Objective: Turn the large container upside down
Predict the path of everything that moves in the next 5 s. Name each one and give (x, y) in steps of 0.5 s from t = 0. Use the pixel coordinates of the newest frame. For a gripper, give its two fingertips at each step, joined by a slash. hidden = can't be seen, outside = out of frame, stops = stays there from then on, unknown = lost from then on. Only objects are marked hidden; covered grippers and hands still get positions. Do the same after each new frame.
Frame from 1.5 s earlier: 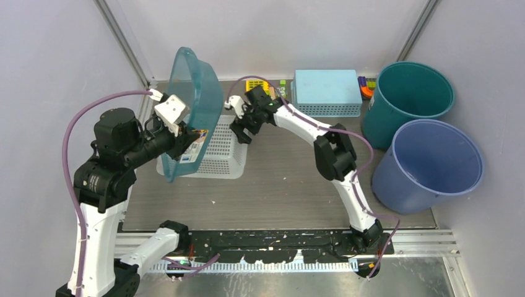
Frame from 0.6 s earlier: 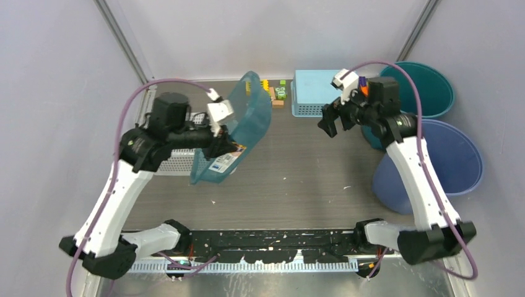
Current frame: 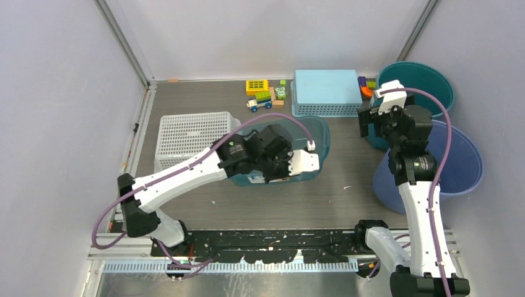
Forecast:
translucent teal basin: (281, 150) (287, 159) (293, 168) stops
white perforated basket: (202, 145) (202, 145) (202, 145) (202, 145) (202, 145) (202, 145) (202, 143) (198, 133) (196, 124) stops
robot's left gripper: (286, 172)/(286, 176) (303, 187)/(303, 190) (305, 197)/(305, 200) (307, 184)/(303, 209) (271, 126)/(279, 154) (200, 134)/(215, 156) (190, 146)/(205, 164) (190, 140)/(198, 150) (190, 130)/(195, 137) (176, 117)/(194, 134) (152, 132)/(173, 143)
robot's right gripper: (362, 116)/(392, 108) (361, 117)/(390, 109) (358, 119)/(387, 111) (355, 120)/(383, 111) (352, 121)/(380, 112) (349, 123)/(376, 113) (347, 123)/(374, 113) stops

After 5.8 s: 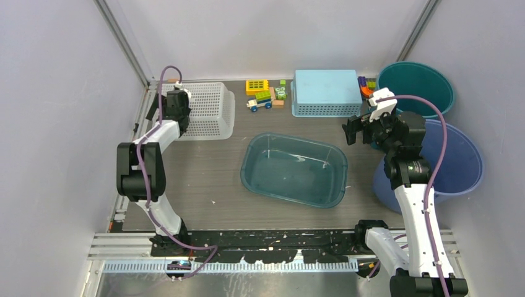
robot's left gripper: (148, 115)/(170, 124) (152, 116)/(173, 124) (156, 111)/(177, 119) (168, 108)/(188, 117) (170, 104)/(190, 113) (174, 102)/(193, 112) (174, 107)/(196, 117) (186, 138)/(207, 153) (189, 160)/(209, 176) stops
robot's right gripper: (344, 124)/(370, 114) (344, 124)/(370, 114) (344, 124)/(370, 114) (344, 124)/(369, 114) (344, 124)/(370, 114) (343, 124)/(369, 114) (332, 138)/(353, 123) (318, 189)/(323, 162) (322, 217)/(319, 191) (322, 215)/(320, 194) (321, 212)/(319, 200)

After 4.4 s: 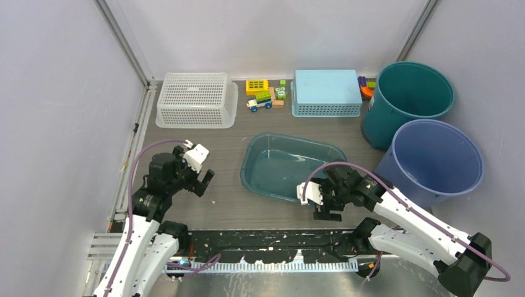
translucent teal basin: (294, 170) (294, 170) (294, 170) (290, 179) (285, 188) (280, 196) (268, 189) (263, 185) stops
robot's left gripper: (189, 163)/(210, 178) (190, 163)/(210, 179) (191, 164)/(211, 180) (193, 159)/(212, 177) (200, 122)/(217, 148) (224, 124)/(234, 152) (240, 134)/(247, 162) (254, 143)/(258, 170) (261, 150)/(264, 175) (261, 154)/(263, 170) (262, 163)/(262, 169)
robot's right gripper: (323, 216)/(320, 194) (321, 212)/(319, 199) (321, 210)/(320, 204) (321, 206)/(320, 202) (322, 205)/(321, 200) (310, 193)/(309, 189) (296, 175)/(295, 171) (293, 172)/(292, 169) stops

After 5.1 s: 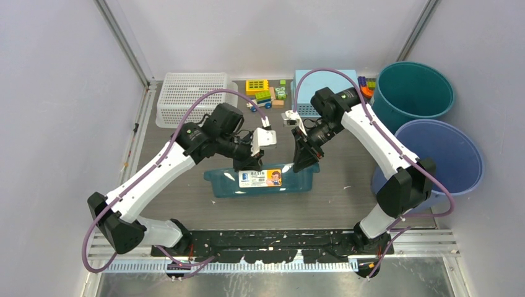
translucent teal basin: (262, 180) (267, 180) (271, 173) (269, 168) (265, 165) (261, 162) (258, 159) (254, 157) (254, 163) (252, 165) (251, 166)
robot's left gripper: (262, 166)/(262, 168) (266, 165)/(266, 165) (274, 151)/(275, 152) (260, 138)/(260, 138) (249, 136)/(250, 136) (237, 135)/(238, 135) (227, 135)/(227, 135) (225, 138)/(226, 138) (223, 149)/(224, 149) (222, 152)/(222, 152) (218, 155)/(219, 155)
robot's right gripper: (293, 170)/(292, 168) (297, 167)/(296, 163) (313, 161)/(314, 149) (312, 153)/(319, 143) (313, 151)/(320, 142) (311, 155)/(319, 147) (306, 155)/(315, 150) stops

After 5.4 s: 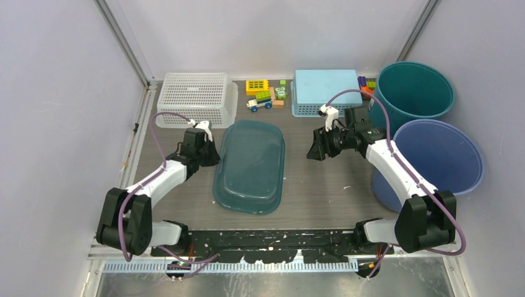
translucent teal basin: (249, 167) (247, 168) (249, 170) (249, 170) (249, 170) (249, 170) (242, 170) (226, 171) (218, 171) stops
robot's left gripper: (218, 157)/(218, 157) (215, 160)/(216, 160) (214, 160)/(217, 159) (201, 140)/(210, 139) (181, 131)/(207, 133) (177, 150)/(201, 158) (171, 151)/(196, 158) (169, 150)/(194, 157) (186, 136)/(209, 149) (237, 144)/(249, 167) (246, 144)/(255, 166)
robot's right gripper: (308, 156)/(317, 152) (308, 156)/(317, 152) (308, 156)/(317, 152) (308, 157)/(316, 152) (302, 156)/(311, 150) (294, 152)/(303, 145) (275, 162)/(283, 153) (251, 172)/(256, 162) (283, 160)/(289, 148) (308, 164)/(317, 154) (307, 164)/(315, 155)

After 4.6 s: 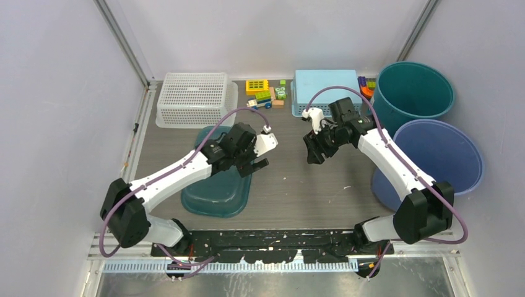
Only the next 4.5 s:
translucent teal basin: (218, 171) (218, 171) (215, 172) (211, 172) (206, 172) (199, 172) (192, 172) (186, 171) (182, 171) (179, 171)
robot's left gripper: (239, 143)/(250, 166) (248, 144)/(256, 166) (247, 141)/(255, 160) (233, 143)/(242, 164) (225, 146)/(234, 168) (217, 146)/(225, 169) (208, 145)/(218, 167) (200, 143)/(211, 165) (195, 142)/(206, 163) (192, 138)/(204, 157)

